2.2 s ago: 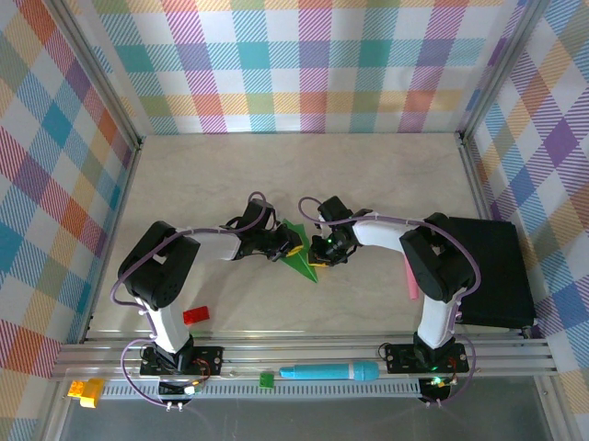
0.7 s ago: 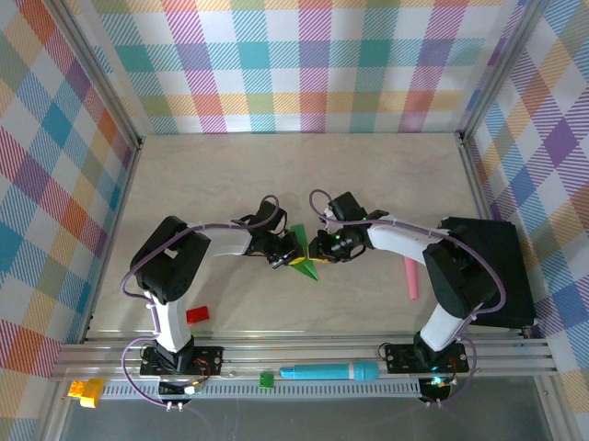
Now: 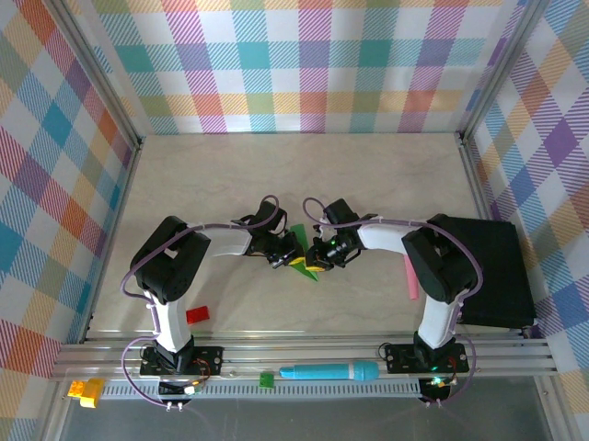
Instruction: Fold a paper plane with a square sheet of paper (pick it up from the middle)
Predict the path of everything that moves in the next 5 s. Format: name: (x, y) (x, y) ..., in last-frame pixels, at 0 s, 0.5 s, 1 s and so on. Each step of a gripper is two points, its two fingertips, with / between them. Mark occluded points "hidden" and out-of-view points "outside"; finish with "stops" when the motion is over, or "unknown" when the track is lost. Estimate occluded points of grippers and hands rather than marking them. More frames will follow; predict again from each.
robot's left gripper: (302, 259)/(303, 258) (302, 259)/(303, 258) (302, 259)/(303, 258) (302, 259)/(304, 258) (303, 258)/(304, 257) (298, 245)/(300, 244) (295, 241)/(297, 239) stops
robot's right gripper: (306, 267)/(307, 268) (305, 271)/(306, 271) (306, 272)/(308, 273) (307, 264)/(308, 265) (307, 269)/(308, 270) (307, 269)/(308, 270) (308, 269)/(308, 270) (305, 260)/(308, 261) (302, 258)/(302, 258) (307, 266)/(307, 266) (316, 280)/(316, 280)

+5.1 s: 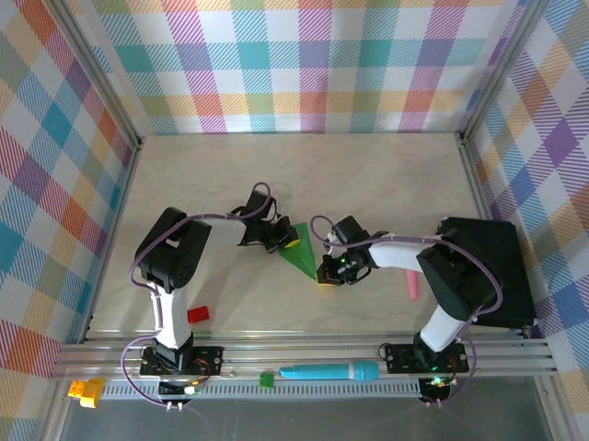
green folded paper: (297, 246) (297, 246) (297, 246) (297, 247) (297, 247) (297, 247) (297, 247) (297, 246) (297, 246) (293, 232) (290, 219)
robot's left gripper: (297, 240)/(297, 240) (297, 240)/(297, 240) (297, 240)/(297, 240) (303, 247)/(304, 246) (300, 249)/(302, 248) (280, 221)/(282, 220) (269, 207)/(271, 205) (254, 231)/(266, 222) (261, 247)/(274, 236) (270, 236)/(281, 226) (289, 226)/(297, 218)
robot's right gripper: (318, 283)/(318, 283) (310, 266)/(311, 266) (312, 268)/(312, 268) (312, 268)/(312, 268) (313, 269)/(313, 269) (314, 272)/(314, 272) (310, 267)/(313, 267) (308, 236)/(316, 238) (305, 242)/(310, 243) (306, 226)/(306, 226) (300, 210)/(301, 211)

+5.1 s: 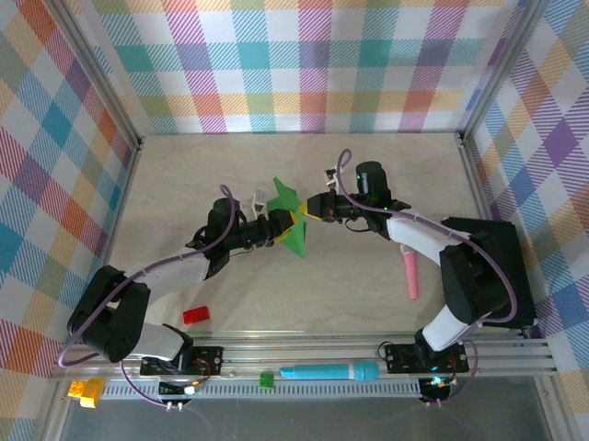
green folded paper: (289, 216) (294, 213) (293, 213) (274, 217) (265, 220) (269, 225) (272, 229) (281, 235) (285, 238) (285, 237) (290, 236)
robot's left gripper: (291, 227)/(298, 220) (298, 221)/(300, 219) (299, 220)/(300, 220) (290, 220)/(292, 220) (262, 228)/(264, 229) (260, 234)/(262, 236) (267, 238)/(271, 242) (282, 244)/(292, 248) (287, 236)/(301, 236) (274, 245)/(287, 242) (271, 242)/(283, 239)
robot's right gripper: (300, 210)/(300, 210) (301, 208)/(301, 208) (305, 206)/(310, 212) (329, 209)/(342, 215) (359, 218)/(376, 225) (362, 226)/(379, 235) (363, 228)/(380, 236) (364, 229)/(381, 238) (350, 228)/(376, 240) (344, 230)/(367, 242) (343, 235)/(362, 247)

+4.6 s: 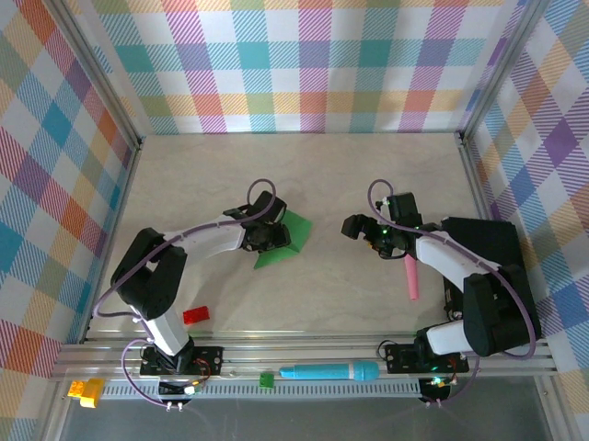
green folded paper: (284, 237) (291, 235) (312, 240) (318, 243) (317, 242) (316, 242) (315, 241) (317, 240) (320, 240) stops
robot's left gripper: (272, 243)/(284, 240) (274, 244)/(285, 240) (306, 253)/(314, 249) (305, 252)/(312, 246) (305, 252)/(311, 246) (305, 252)/(311, 245) (305, 252)/(311, 245) (293, 239)/(306, 233) (290, 248)/(312, 257) (307, 252)/(322, 266) (307, 255)/(315, 264)
robot's right gripper: (344, 230)/(367, 243) (342, 237)/(360, 249) (337, 244)/(349, 255) (325, 253)/(334, 262) (323, 248)/(331, 256) (318, 241)/(324, 247) (322, 248)/(322, 249) (325, 244)/(325, 244) stops

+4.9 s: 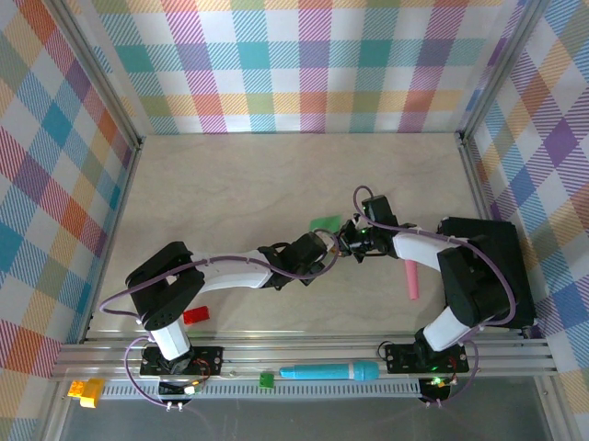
robot's left gripper: (307, 254)/(317, 264) (309, 257)/(312, 262) (307, 264)/(309, 266) (311, 267)/(313, 268) (312, 264)/(313, 264) (313, 268)/(314, 268) (311, 267)/(311, 267) (309, 265)/(309, 265) (309, 263)/(309, 263) (307, 264)/(310, 264) (301, 259)/(309, 259)
robot's right gripper: (326, 246)/(326, 246) (326, 243)/(329, 247) (338, 234)/(349, 250) (347, 233)/(360, 250) (346, 237)/(362, 251) (339, 246)/(357, 257) (331, 246)/(349, 253) (323, 244)/(338, 249) (317, 240)/(332, 245) stops

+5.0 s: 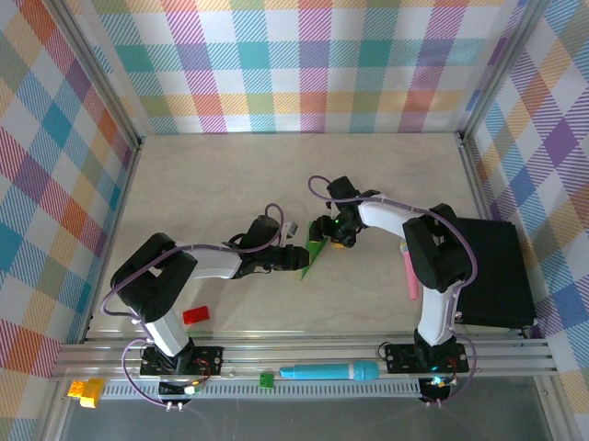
robot's right gripper: (313, 242)/(332, 246) (313, 242)/(332, 246) (314, 243)/(332, 247) (315, 242)/(332, 246) (315, 241)/(332, 245) (315, 238)/(325, 241) (310, 244)/(314, 246) (310, 245)/(314, 247) stops

